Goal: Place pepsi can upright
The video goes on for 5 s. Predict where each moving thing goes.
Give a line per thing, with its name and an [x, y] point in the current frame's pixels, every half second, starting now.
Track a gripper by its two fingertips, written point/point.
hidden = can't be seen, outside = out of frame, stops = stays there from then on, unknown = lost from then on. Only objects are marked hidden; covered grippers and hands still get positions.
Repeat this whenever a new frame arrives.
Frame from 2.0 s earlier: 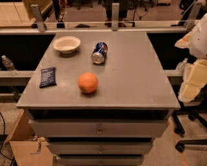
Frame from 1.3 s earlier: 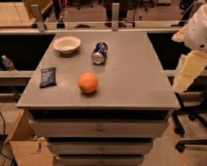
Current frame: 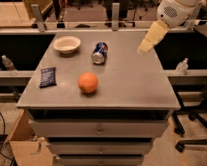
robot gripper: [140, 54]/[159, 22] [121, 46]/[147, 22] [101, 38]/[134, 22] [86, 33]/[124, 26] [80, 34]/[119, 36] [76, 35]/[116, 44] [76, 35]/[115, 47] [77, 37]/[116, 49] [80, 38]/[118, 51] [82, 40]/[118, 54] [82, 42]/[118, 55]

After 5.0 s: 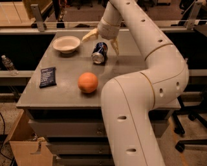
blue pepsi can: [100, 53] [100, 53] [99, 53] [99, 50] [101, 41] [100, 31] [97, 25] [92, 30] [89, 33] [89, 34] [92, 36]
robot gripper: [82, 42]/[118, 55] [84, 44]/[115, 55] [89, 50]/[108, 56] [91, 47]/[107, 51] [93, 39]/[108, 42] [93, 29]/[107, 30] [91, 25]/[102, 23] [87, 31]/[97, 25] [84, 35]/[94, 27] [85, 36]/[95, 27] [88, 39]/[97, 30]

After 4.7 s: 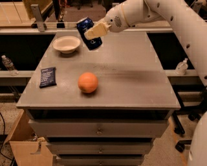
blue pepsi can: [90, 34] [93, 37] [97, 41] [100, 45] [101, 46] [101, 47] [101, 48] [101, 48] [100, 49] [98, 50] [99, 51]
robot gripper: [85, 37]/[95, 28] [90, 41]/[98, 31] [95, 45]/[101, 35] [98, 49]/[104, 39] [99, 51]/[105, 41] [100, 51]/[105, 41] [99, 52]/[105, 42] [99, 53]/[104, 43] [98, 53]/[103, 43] [97, 54]/[102, 44] [99, 56]/[105, 42]

